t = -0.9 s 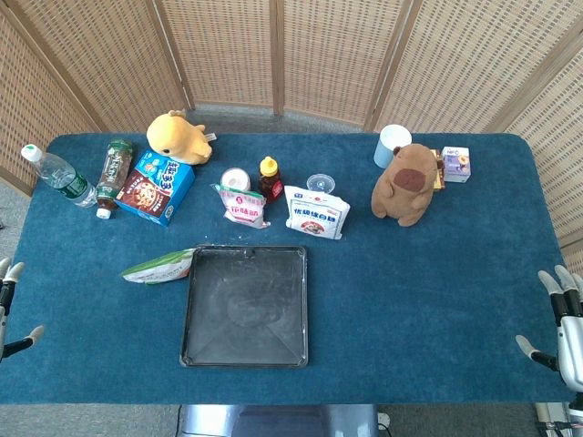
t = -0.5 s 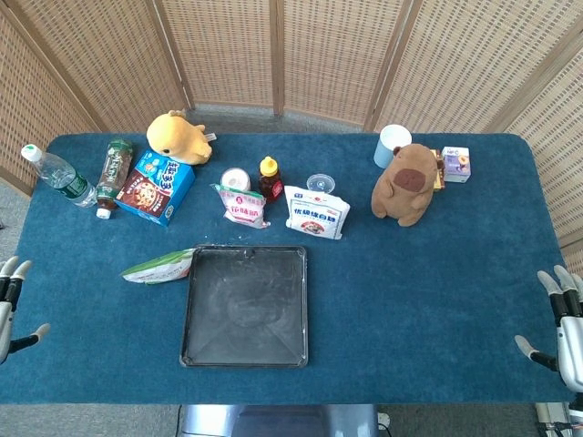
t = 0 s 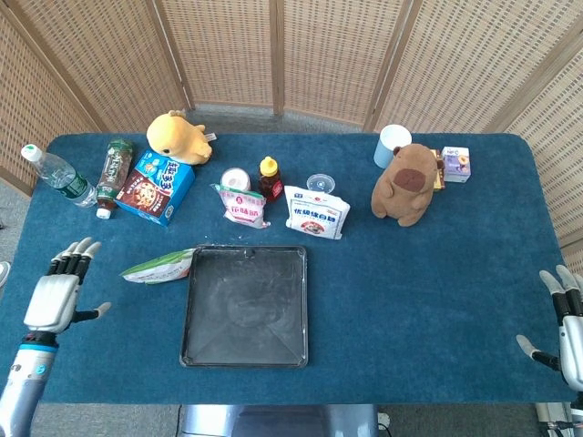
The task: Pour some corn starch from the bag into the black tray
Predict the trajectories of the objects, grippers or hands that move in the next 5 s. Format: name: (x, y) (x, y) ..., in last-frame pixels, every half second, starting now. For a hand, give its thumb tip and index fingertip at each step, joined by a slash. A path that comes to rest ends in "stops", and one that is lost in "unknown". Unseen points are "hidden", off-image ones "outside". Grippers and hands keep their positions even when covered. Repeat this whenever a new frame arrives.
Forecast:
green and white corn starch bag: (164, 268) (164, 268) (169, 272) (175, 269) (180, 260) (192, 268) (208, 278) (210, 285) (199, 282) (183, 270) (181, 276)
left robot hand: (109, 304)/(99, 244) (143, 292)/(138, 240) (148, 280)/(149, 254) (154, 274)/(154, 260) (157, 274)/(150, 256) (161, 272)/(161, 259) (177, 268)/(184, 261) (182, 265)/(190, 259) (168, 265)/(171, 255) (154, 273)/(154, 246) (156, 293)/(159, 240)

